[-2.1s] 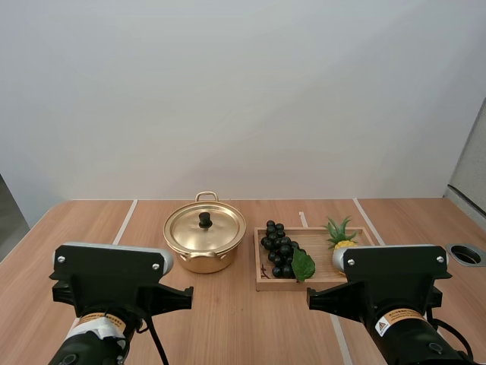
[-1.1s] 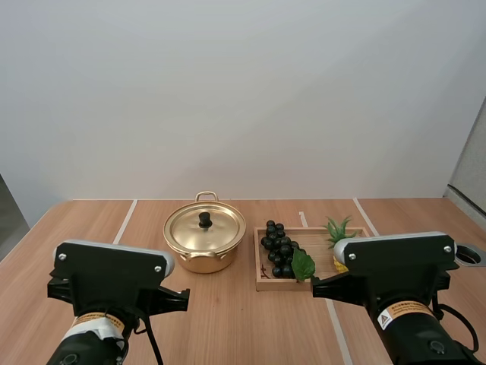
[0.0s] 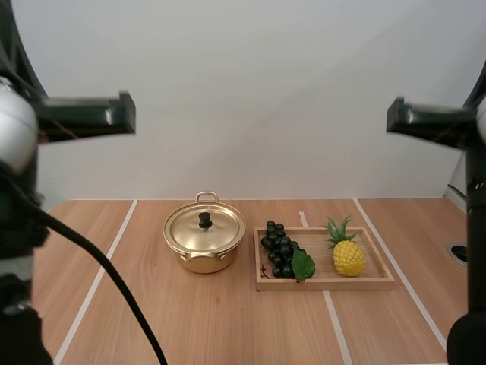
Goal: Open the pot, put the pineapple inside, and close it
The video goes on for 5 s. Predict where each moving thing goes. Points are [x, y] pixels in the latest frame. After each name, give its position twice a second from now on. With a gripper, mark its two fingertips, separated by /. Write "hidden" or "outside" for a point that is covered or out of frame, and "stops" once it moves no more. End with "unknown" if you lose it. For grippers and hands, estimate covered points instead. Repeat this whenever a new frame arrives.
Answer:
robot's left gripper: outside outside outside [135, 5]/[135, 5] [172, 104]/[172, 104] [187, 140]/[187, 140] [186, 195]/[197, 198] [187, 196]/[214, 207] [192, 208]/[218, 218] [197, 216]/[222, 225] [203, 220]/[215, 225]
robot's right gripper: outside outside outside [412, 77]/[412, 77] [393, 132]/[393, 132] [383, 156]/[383, 156] [379, 185]/[379, 185] [367, 188]/[389, 182] [350, 198]/[388, 189] [342, 205]/[379, 197] [341, 205]/[378, 198]

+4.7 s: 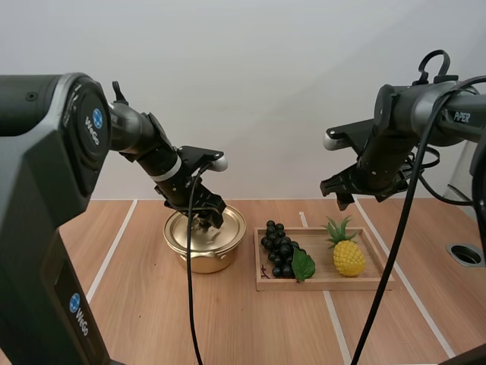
gold pot lid with black knob: [204, 227] [204, 226] [207, 188] [202, 114] [193, 44] [187, 10] [185, 2] [186, 2] [183, 1] [178, 0] hidden
yellow toy pineapple: [345, 250] [345, 250] [345, 250] [345, 250] [345, 250] [346, 250] [348, 246] [350, 227] [351, 172] [306, 117] [226, 157]
robot's left gripper: [196, 217]/[221, 226] [204, 221]/[214, 225] [206, 179]/[216, 183] [200, 103]/[211, 110] [189, 26]/[204, 36] outside outside outside outside outside outside
robot's right gripper: [342, 205]/[378, 197] [338, 209]/[375, 203] [335, 229]/[372, 224] [334, 233]/[371, 230] [333, 248]/[370, 246] [333, 260]/[368, 257] [333, 265]/[367, 261] [335, 263]/[364, 259] [344, 171]/[375, 166] [285, 118]/[315, 112] [214, 178]/[239, 166]

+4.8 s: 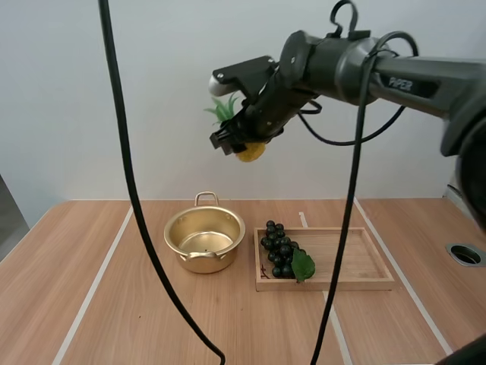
yellow toy pineapple: [238, 132] [215, 185] [214, 203] [214, 218] [213, 229] [213, 232] [211, 233] [210, 235] stops
robot's right gripper: [226, 150]/[253, 140] [206, 208]/[227, 194] [206, 221]/[226, 206] [204, 234]/[224, 221] [205, 246]/[224, 233] [203, 249]/[223, 236] [199, 252]/[222, 236] [196, 236]/[220, 220] [192, 189]/[217, 172] [258, 117]/[291, 101] [363, 80]/[365, 79]

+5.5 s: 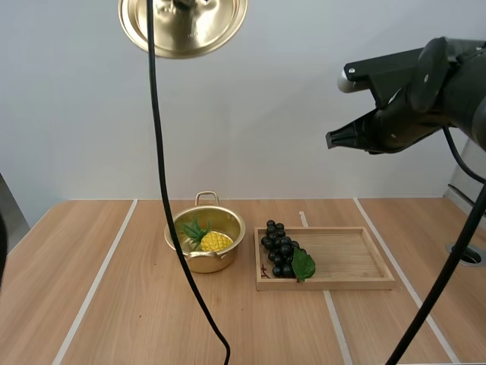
gold pot lid with black knob: [183, 9] [189, 74] [194, 139] [200, 205] [200, 212] [201, 220] [202, 223] [203, 225] stops
robot's left gripper: outside [191, 134]/[202, 140] [197, 175]/[207, 180] [200, 196]/[209, 200] [201, 206]/[211, 210] [201, 211]/[210, 215] [203, 218]/[213, 222] [203, 218]/[213, 222] [196, 216]/[221, 227] [201, 209]/[225, 220] [198, 149]/[225, 163]
robot's right gripper: [368, 146]/[368, 146] [364, 177]/[364, 177] [365, 176]/[365, 176] [365, 176]/[365, 176] [365, 176]/[365, 176] [364, 188]/[364, 188] stops

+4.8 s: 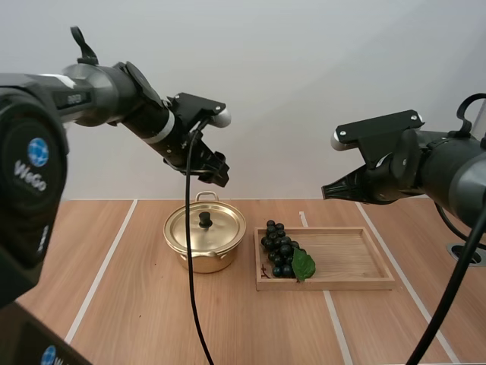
robot's left gripper: [200, 171]/[226, 184] [196, 141]/[223, 155] [167, 77]/[167, 77] [91, 71]/[91, 71] [90, 116]/[91, 116] [101, 167]/[101, 167] [118, 192]/[118, 192] [139, 247]/[139, 247] [145, 261]/[145, 261] stops
robot's right gripper: [364, 188]/[364, 188] [365, 187]/[365, 187] [397, 131]/[397, 131] [420, 100]/[421, 100] [403, 101]/[403, 101] [370, 152]/[370, 151] [349, 221]/[349, 221] [344, 252]/[344, 252] [339, 272]/[339, 272] stops

